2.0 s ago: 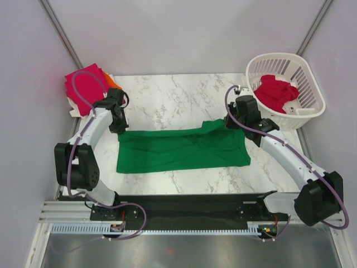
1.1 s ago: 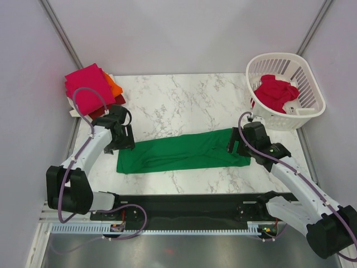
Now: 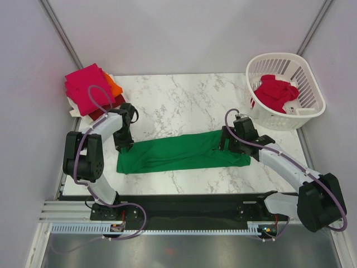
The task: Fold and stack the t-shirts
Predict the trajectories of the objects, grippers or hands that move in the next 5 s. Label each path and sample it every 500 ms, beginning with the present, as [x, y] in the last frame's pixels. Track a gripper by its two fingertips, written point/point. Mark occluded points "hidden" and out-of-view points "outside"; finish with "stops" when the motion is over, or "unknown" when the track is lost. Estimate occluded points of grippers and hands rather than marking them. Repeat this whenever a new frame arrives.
green t-shirt: [185, 152] [185, 152] [185, 151] [184, 151] [182, 151] [179, 147] [176, 142] [176, 134] [181, 133] [184, 137] [184, 137]
robot's left gripper: [121, 152]/[126, 151] [120, 158]/[127, 156] [125, 155]/[125, 155] [123, 140]/[123, 140] [116, 144]/[121, 143] [108, 145]/[124, 139] [127, 160]/[131, 158] [146, 162]/[146, 162] [190, 172]/[199, 170] [193, 170]/[212, 166] [163, 159]/[182, 158]
robot's right gripper: [219, 146]/[236, 149] [216, 149]/[233, 151] [216, 149]/[233, 150] [216, 150]/[233, 151] [216, 150]/[234, 151] [218, 150]/[235, 152] [218, 147]/[235, 148] [189, 102]/[204, 106] [175, 91]/[188, 91] [203, 64]/[220, 66] [204, 154]/[216, 155]

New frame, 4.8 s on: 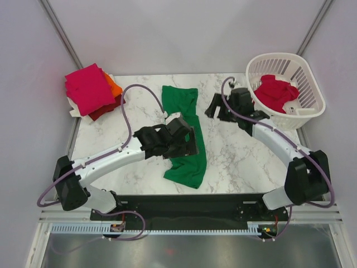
green t-shirt: [184, 137] [184, 137] [184, 137] [185, 138] [186, 140] [186, 140] [186, 139] [185, 138] [184, 132] [184, 125] [184, 123]
robot's left gripper: [178, 155]/[197, 152] [153, 152]/[173, 149] [146, 162]/[164, 159] [144, 164]/[162, 162] [149, 178]/[167, 177] [166, 189]/[180, 188] [175, 189]/[178, 188] [180, 186]/[180, 186] [172, 167]/[172, 167] [172, 147]/[172, 147] [171, 134]/[171, 134]
robot's right gripper: [205, 112]/[221, 115] [207, 177]/[216, 178] [194, 185]/[202, 186] [201, 186]/[201, 186] [212, 188]/[212, 188] [209, 188]/[209, 188] [208, 188]/[208, 188] [208, 186]/[208, 186] [201, 158]/[201, 158] [206, 138]/[206, 138] [202, 128]/[202, 128]

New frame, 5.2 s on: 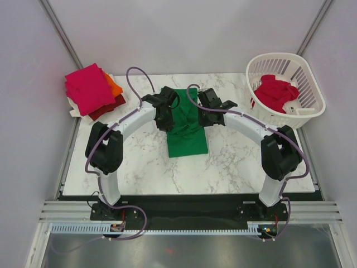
green t-shirt: [184, 123] [184, 123] [184, 123] [184, 123] [184, 123] [183, 125] [182, 133] [181, 127] [181, 121] [181, 118] [181, 118]
robot's left gripper: [168, 131]/[170, 131] [159, 119]/[172, 115] [162, 150]/[175, 148] [165, 154]/[178, 152] [168, 155]/[175, 153] [172, 156]/[172, 156] [169, 160]/[169, 160] [166, 139]/[166, 139] [163, 115]/[163, 115] [156, 102]/[167, 96] [164, 114]/[173, 111]
robot's right gripper: [201, 124]/[201, 124] [201, 112]/[218, 112] [203, 148]/[217, 149] [201, 152]/[206, 152] [202, 153]/[203, 153] [203, 155]/[203, 155] [206, 161]/[206, 161] [199, 129]/[199, 129] [196, 109]/[196, 109] [192, 90]/[206, 94] [196, 115]/[208, 117]

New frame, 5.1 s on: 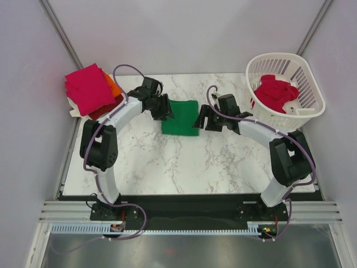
green t-shirt: [181, 118] [181, 118] [181, 118] [181, 118] [181, 118] [181, 117] [174, 114] [168, 111] [154, 99] [117, 85] [102, 82]
robot's left gripper: [167, 119]/[174, 117] [168, 128]/[172, 127] [159, 116]/[167, 113] [159, 106]/[166, 104] [161, 110]/[168, 107] [167, 109]/[167, 109] [164, 103]/[164, 103] [157, 94]/[157, 94] [152, 87]/[152, 87] [110, 63]/[110, 63] [81, 65]/[81, 65]
robot's right gripper: [194, 126]/[206, 128] [197, 137]/[209, 138] [200, 136]/[213, 137] [203, 134]/[217, 133] [202, 141]/[217, 140] [202, 142]/[216, 141] [202, 143]/[217, 141] [201, 143]/[216, 140] stops

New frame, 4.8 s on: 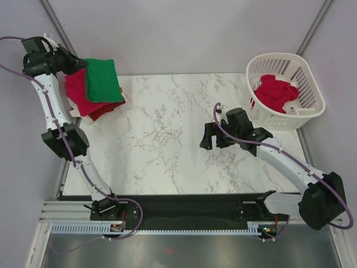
green t-shirt: [103, 81] [99, 84] [96, 87] stops
robot's left gripper: [87, 63]/[87, 63] [75, 71]/[75, 71] [71, 80]/[72, 79] [64, 96]/[73, 86] [47, 106]/[56, 89] [62, 106]/[71, 89] [119, 116]/[138, 123] [122, 129]/[141, 132] [125, 135]/[141, 138] [128, 127]/[145, 131] [120, 128]/[137, 130]

